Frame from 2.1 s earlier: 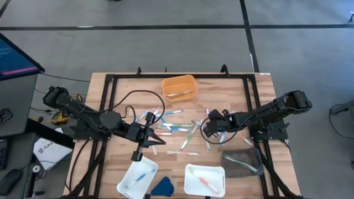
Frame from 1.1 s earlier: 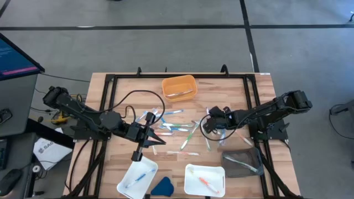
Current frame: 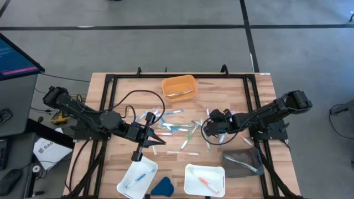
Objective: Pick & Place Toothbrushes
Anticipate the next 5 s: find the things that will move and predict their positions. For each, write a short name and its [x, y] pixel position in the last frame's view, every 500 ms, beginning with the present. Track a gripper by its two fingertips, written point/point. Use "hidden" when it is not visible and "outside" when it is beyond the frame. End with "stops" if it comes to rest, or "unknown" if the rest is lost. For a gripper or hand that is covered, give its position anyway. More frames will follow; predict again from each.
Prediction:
purple wrapped toothbrush: [210, 119] [210, 119] [210, 118] [209, 119] [209, 119] [209, 117] [209, 117] [205, 112] [202, 104] [200, 89] [201, 76]
robot's left gripper: [166, 143]/[166, 144] [166, 142]/[166, 142] [167, 142]/[167, 142] [167, 142]/[167, 142] [167, 142]/[167, 142] [167, 142]/[167, 142] [168, 139]/[168, 140] [169, 138]/[169, 138] [174, 123]/[174, 124] [175, 106]/[175, 106] [172, 84]/[172, 84]
robot's right gripper: [206, 121]/[211, 117] [206, 121]/[211, 117] [206, 121]/[211, 118] [208, 121]/[209, 119] [207, 121]/[207, 120] [208, 119]/[209, 118] [209, 117]/[209, 117] [205, 119]/[205, 119] [202, 103]/[203, 103] [200, 91]/[200, 91] [201, 78]/[201, 77]

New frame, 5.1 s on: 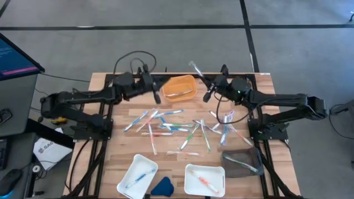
purple wrapped toothbrush: [200, 74] [185, 74] [177, 84] [178, 83] [179, 83] [180, 86] [180, 88] stops
robot's left gripper: [170, 77]/[170, 77] [168, 69]/[168, 69] [169, 71]/[169, 71] [169, 74]/[170, 74] [169, 74]/[169, 74] [169, 74]/[169, 74] [169, 74]/[170, 74] [169, 74]/[170, 74] [169, 74]/[170, 74] [169, 73]/[169, 74] [172, 81]/[172, 81]
robot's right gripper: [199, 76]/[199, 76] [183, 75]/[184, 74] [177, 86]/[177, 85] [178, 86]/[178, 85] [178, 85]/[178, 85] [177, 88]/[178, 88] [179, 88]/[180, 87] [178, 88]/[179, 85] [177, 88]/[179, 85] [176, 90]/[177, 87] [176, 97]/[177, 94]

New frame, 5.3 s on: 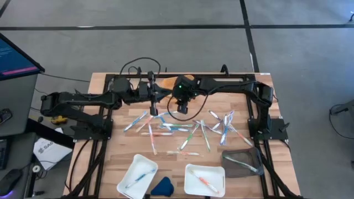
robot's left gripper: [174, 92]/[174, 92] [173, 118]/[173, 118] [161, 151]/[161, 151] [158, 160]/[158, 160] [162, 152]/[162, 152] [173, 127]/[173, 127] [171, 118]/[171, 118] [164, 108]/[164, 108] [159, 108]/[159, 108] [146, 110]/[146, 110] [147, 104]/[148, 104]
robot's right gripper: [176, 104]/[176, 100] [176, 121]/[176, 117] [177, 136]/[177, 133] [183, 137]/[183, 137] [197, 130]/[197, 130] [203, 136]/[203, 136] [202, 134]/[202, 134] [202, 134]/[202, 134] [200, 127]/[200, 127] [198, 109]/[198, 109] [192, 98]/[192, 98]

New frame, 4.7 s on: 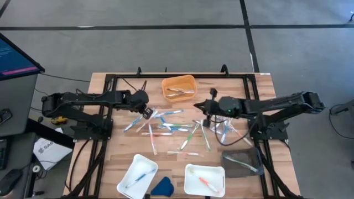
robot's left gripper: [145, 107]/[146, 107] [152, 97]/[152, 97] [152, 86]/[152, 86] [146, 110]/[146, 110] [139, 120]/[139, 120] [136, 122]/[137, 124] [134, 123]/[135, 125] [135, 121]/[136, 123] [133, 120]/[135, 123] [134, 120]/[134, 120] [135, 124]/[136, 124]
robot's right gripper: [194, 105]/[194, 105] [193, 93]/[193, 93] [197, 74]/[197, 74] [202, 64]/[202, 64] [202, 64]/[202, 64] [202, 64]/[202, 64] [202, 63]/[202, 63] [203, 63]/[203, 63] [203, 63]/[203, 62] [202, 63]/[202, 63] [198, 72]/[198, 72]

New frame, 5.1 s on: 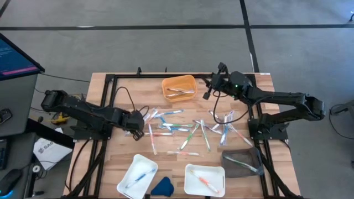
blue wrapped toothbrush: [138, 124] [144, 140] [145, 172] [144, 174] [143, 177] [141, 179] [140, 179] [139, 179] [137, 180] [137, 178] [135, 173]
white plastic tray: [138, 177] [138, 177] [138, 177] [138, 177] [138, 177] [138, 177] [138, 177] [138, 177] [138, 177] [138, 174] [135, 169]
robot's left gripper: [137, 126]/[137, 127] [139, 144]/[140, 145] [142, 177]/[142, 177] [139, 183]/[139, 183] [140, 179]/[141, 180] [136, 176]/[137, 179] [133, 174]/[133, 175] [135, 189]/[135, 189] [132, 195]/[132, 195] [132, 190]/[132, 190] [128, 183]/[128, 183]
robot's right gripper: [197, 75]/[197, 75] [200, 93]/[200, 93] [204, 109]/[204, 109] [201, 119]/[201, 119] stops

